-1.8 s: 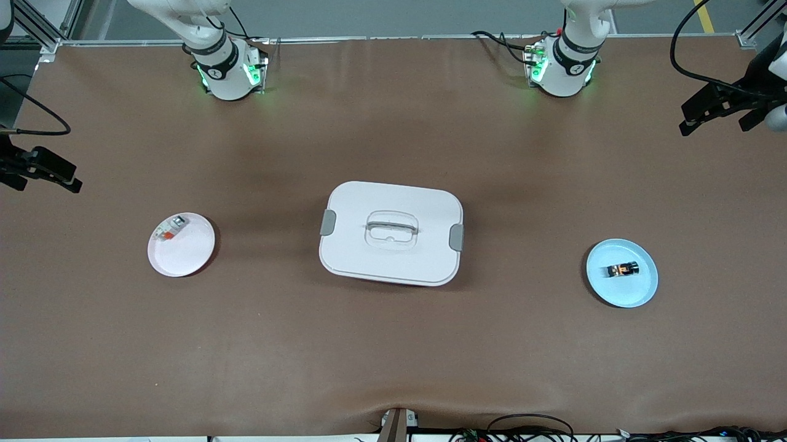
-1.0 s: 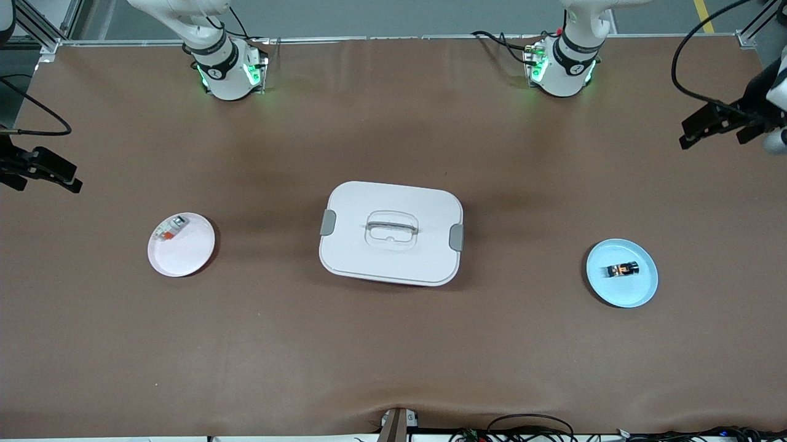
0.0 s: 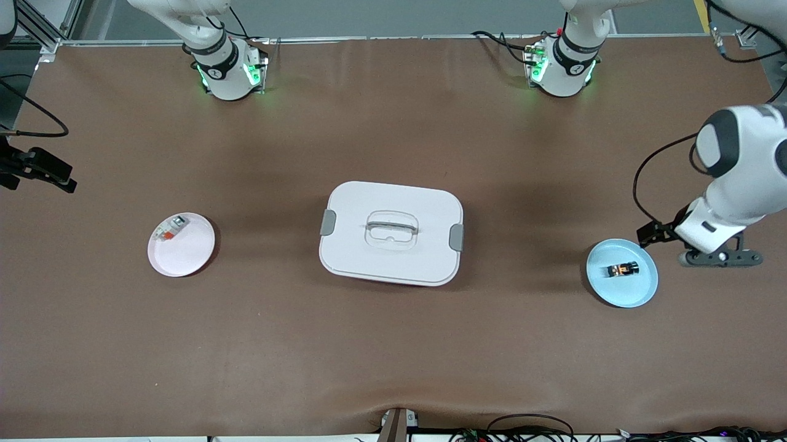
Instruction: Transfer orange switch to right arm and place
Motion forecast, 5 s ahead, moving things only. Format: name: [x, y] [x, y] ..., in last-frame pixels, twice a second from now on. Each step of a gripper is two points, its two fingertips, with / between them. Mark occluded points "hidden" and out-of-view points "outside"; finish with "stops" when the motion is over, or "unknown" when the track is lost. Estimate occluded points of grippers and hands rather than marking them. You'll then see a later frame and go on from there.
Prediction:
robot's left gripper: [644, 245]/[684, 245] [619, 266]/[655, 267] [616, 269]/[651, 271] [616, 271]/[651, 272] [613, 270]/[648, 271] [609, 272]/[643, 272] [610, 272]/[639, 272] [613, 276]/[639, 277] [601, 268]/[628, 265] [557, 256]/[580, 244] [505, 234]/[522, 213]
robot's right gripper: [19, 185]/[72, 188] [21, 185]/[74, 188] [25, 186]/[79, 188] [70, 180]/[122, 180] [131, 169]/[181, 168] [196, 173]/[241, 173] [287, 179]/[325, 177] [350, 197]/[384, 195] [384, 196]/[414, 199] [408, 189]/[439, 187] [413, 189]/[445, 186]

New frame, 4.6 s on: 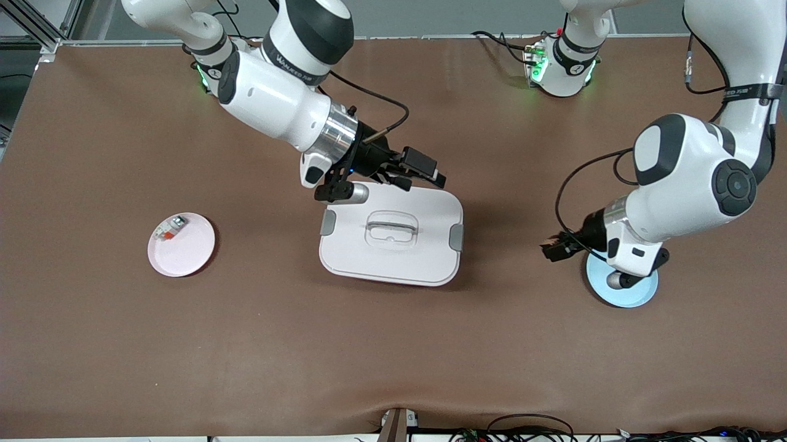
orange and black switch: hidden hidden hidden [458, 201] [451, 199] [444, 197] [442, 196] [442, 196] [435, 201] [412, 206] [345, 214]
robot's left gripper: [548, 254]/[570, 240] [500, 230]/[516, 208] [470, 212]/[482, 185] [456, 213]/[465, 184] [445, 208]/[454, 177] [443, 207]/[451, 176] [442, 206]/[450, 175] [442, 205]/[450, 174] [456, 209]/[469, 167] [511, 227]/[528, 189] [615, 226]/[644, 198]
robot's right gripper: [411, 187]/[443, 184] [413, 191]/[445, 188] [418, 190]/[449, 188] [425, 181]/[456, 180] [426, 187]/[456, 188] [429, 188]/[460, 189] [442, 190]/[460, 190] [445, 190]/[459, 190] [442, 194]/[456, 195] [411, 202]/[427, 201] [338, 209]/[355, 202]

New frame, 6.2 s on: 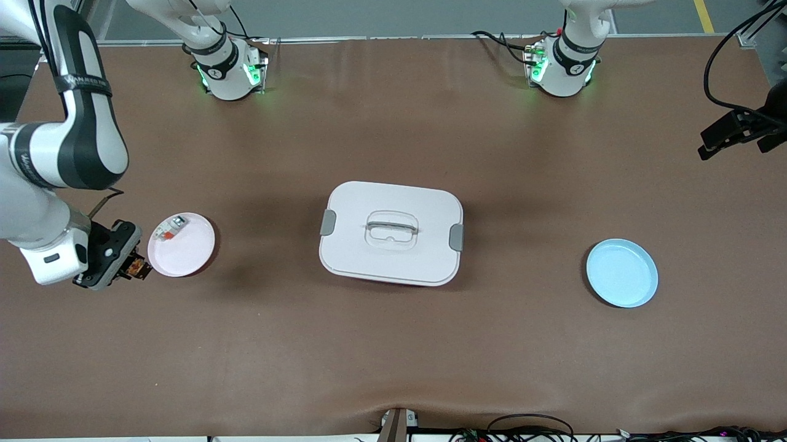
orange and black switch: [138, 268] [159, 262] [176, 257] [182, 254] [186, 251] stops
robot's left gripper: [704, 155]/[758, 148] [694, 150]/[749, 144] [682, 147]/[737, 142] [683, 146]/[738, 142] stops
robot's right gripper: [127, 276]/[138, 259] [148, 276]/[157, 261] [170, 265]/[176, 251] [175, 262]/[180, 249] [179, 258]/[183, 245] [182, 256]/[186, 243] [177, 264]/[186, 237] [157, 262]/[168, 229] [116, 259]/[131, 222] [74, 258]/[102, 217] [50, 251]/[99, 227]

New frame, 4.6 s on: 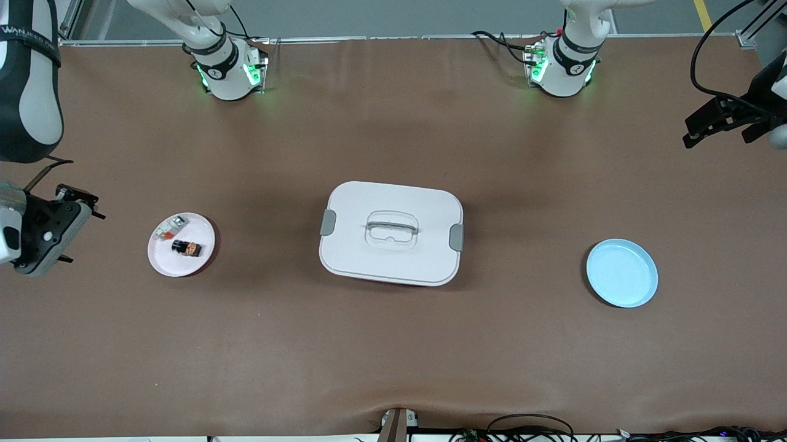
robot's left gripper: [688, 144]/[742, 139] [687, 142]/[741, 137] [684, 132]/[738, 127] [686, 127]/[740, 123] stops
robot's right gripper: [69, 257]/[100, 218] [52, 250]/[102, 228] [51, 250]/[104, 240] [43, 247]/[97, 241] [28, 218]/[85, 213] [29, 210]/[84, 210] [26, 203]/[81, 203] [19, 200]/[77, 196] stops

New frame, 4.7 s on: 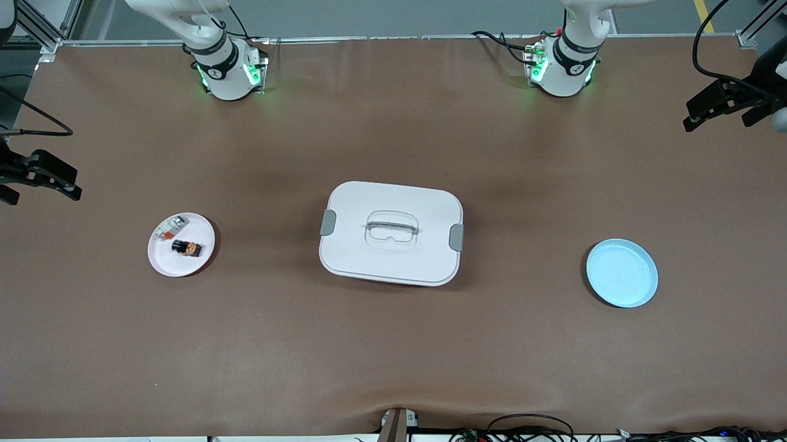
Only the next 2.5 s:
robot's right gripper: [19, 200]/[77, 196] [26, 194]/[81, 193] [25, 192]/[80, 192] [28, 188]/[82, 188] [28, 178]/[82, 178] [31, 175]/[84, 175]

